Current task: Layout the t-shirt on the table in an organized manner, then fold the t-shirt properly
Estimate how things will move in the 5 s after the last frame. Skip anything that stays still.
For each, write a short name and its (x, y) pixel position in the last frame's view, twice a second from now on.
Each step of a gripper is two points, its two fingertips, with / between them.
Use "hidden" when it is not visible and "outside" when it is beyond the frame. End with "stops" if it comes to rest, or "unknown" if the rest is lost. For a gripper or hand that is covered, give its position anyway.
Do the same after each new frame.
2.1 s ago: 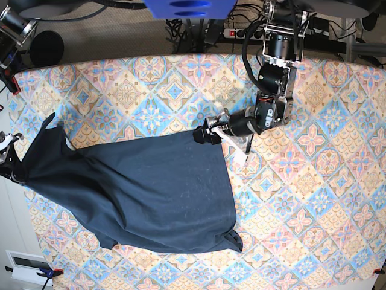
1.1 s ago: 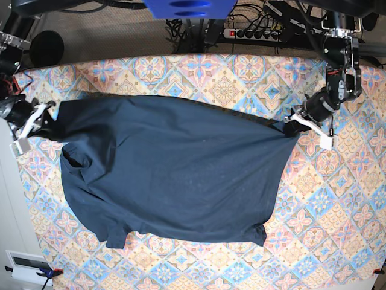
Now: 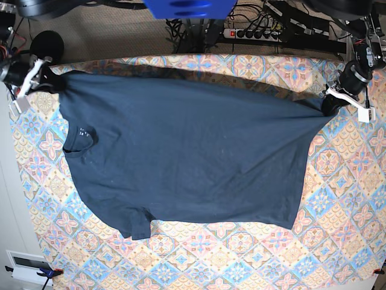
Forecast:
dark blue t-shirt: (183, 149) (184, 141) (172, 127) (103, 104) (66, 110) (54, 136) (74, 175) (97, 199) (110, 207) (113, 199) (112, 195)
robot's left gripper: (323, 113)/(323, 113) (338, 123)/(338, 123) outside outside (360, 120)/(360, 120) (347, 117)/(347, 117) (339, 114)/(339, 114) (331, 112)/(331, 112) (312, 118)/(312, 118) (297, 124)/(297, 124) (287, 123)/(287, 123)
robot's right gripper: (66, 79)/(65, 80) (65, 75)/(64, 75) (15, 104)/(14, 105) outside outside outside outside outside outside (27, 225)/(26, 225) (16, 197)/(3, 203)

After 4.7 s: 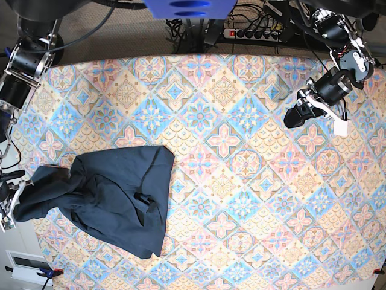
robot's right gripper: (12, 209)/(9, 210) (30, 206)/(16, 211) (98, 187)/(86, 196) (118, 171)/(107, 179) (126, 186)/(115, 194) (124, 178)/(114, 185) (123, 177)/(113, 184) (123, 186)/(112, 193) (119, 178)/(112, 183) (109, 196)/(108, 197) (96, 207)/(94, 208)

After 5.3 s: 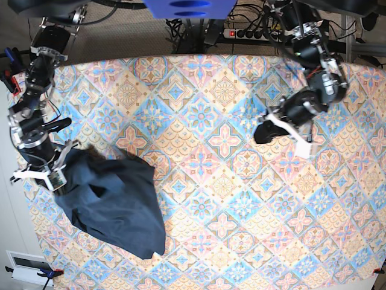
dark blue t-shirt: (113, 201) (66, 187) (81, 187) (113, 197) (109, 177) (115, 173) (116, 173) (123, 165) (123, 167) (131, 175) (156, 168)
robot's left gripper: (256, 139)/(256, 139) (191, 134)/(191, 134) (204, 140)/(203, 140) (221, 138)/(221, 138) (199, 156)/(199, 156) (176, 175)/(165, 175) (159, 176)/(138, 173) (166, 182)/(146, 181) (153, 193)/(152, 193) (245, 215)/(244, 215) (297, 212)/(297, 213)
robot's right gripper: (60, 188)/(58, 189) outside (44, 230)/(43, 231) (21, 268)/(19, 269) (38, 219)/(37, 220) (51, 196)/(50, 197) (56, 191)/(55, 191) (83, 148)/(82, 149) (69, 154)/(68, 155) (29, 194)/(28, 195) (70, 200)/(69, 201)

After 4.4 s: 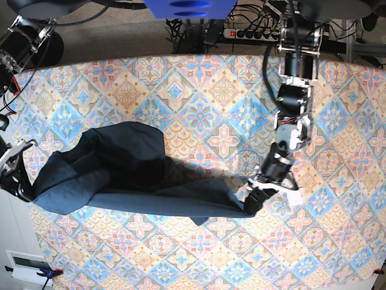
dark blue t-shirt: (125, 176) (151, 170) (177, 163) (198, 158) (204, 154) (208, 153) (206, 154) (199, 156) (205, 152) stops
robot's left gripper: (235, 215)/(235, 216) (285, 216)/(284, 216) (305, 171)/(304, 171) (293, 143)/(292, 143) (301, 122)/(281, 117) (292, 87)/(271, 82) (264, 109)/(251, 108) (290, 144)/(289, 144) (296, 144)/(295, 144) stops
robot's right gripper: (33, 191)/(31, 192) (59, 204)/(57, 204) (104, 182)/(103, 183) (100, 163)/(99, 163) (100, 169)/(95, 170) (105, 145)/(100, 147) (99, 143)/(94, 145) (101, 144)/(96, 147) (136, 132)/(128, 140) (126, 135)/(117, 143) (131, 137)/(123, 145)

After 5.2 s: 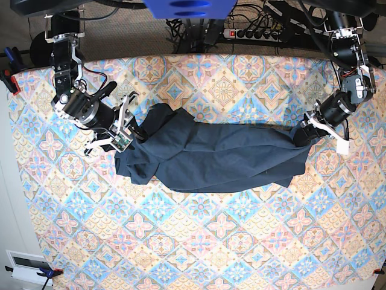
dark blue t-shirt: (205, 152) (205, 152) (202, 162) (197, 178) (193, 194) (189, 235) (193, 276) (203, 218) (207, 170) (205, 156) (202, 152)
robot's left gripper: (295, 143)/(294, 143) (295, 143)/(294, 143) (295, 143)/(294, 144) (304, 147)/(303, 147) (335, 200)/(334, 201) (327, 281)/(327, 282) outside (335, 209)/(334, 209) (311, 127)/(310, 127) (322, 106)/(315, 108) (349, 130)/(331, 138)
robot's right gripper: (138, 133)/(130, 142) (134, 130)/(127, 138) (146, 136)/(139, 144) (129, 158)/(128, 158) (65, 231)/(64, 232) outside outside (71, 239)/(71, 239) (99, 146)/(98, 147) (68, 129)/(67, 129) (66, 122)/(62, 124)

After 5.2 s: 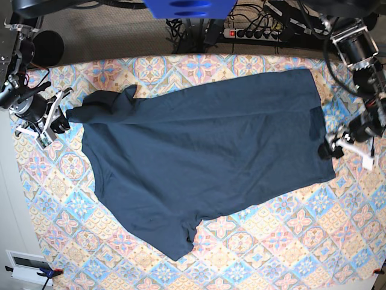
dark blue t-shirt: (202, 152) (202, 152) (201, 153) (200, 153) (202, 153) (202, 154) (201, 159) stops
robot's left gripper: (340, 145)/(320, 154) (320, 141)/(304, 146) (305, 172)/(299, 173) (299, 196)/(293, 198) (317, 165)/(311, 167) (313, 169)/(313, 169) (315, 194)/(314, 194) (333, 203)/(322, 207) (335, 148)/(323, 152) (335, 86)/(323, 91) (317, 96)/(305, 100)
robot's right gripper: (67, 122)/(63, 124) (70, 125)/(67, 127) (69, 133)/(66, 135) (61, 136)/(57, 138) (61, 136)/(57, 138) (61, 137)/(57, 139) (55, 137)/(51, 139) (59, 140)/(55, 142) (68, 134)/(65, 136) (70, 132)/(67, 134) (77, 130)/(74, 132)

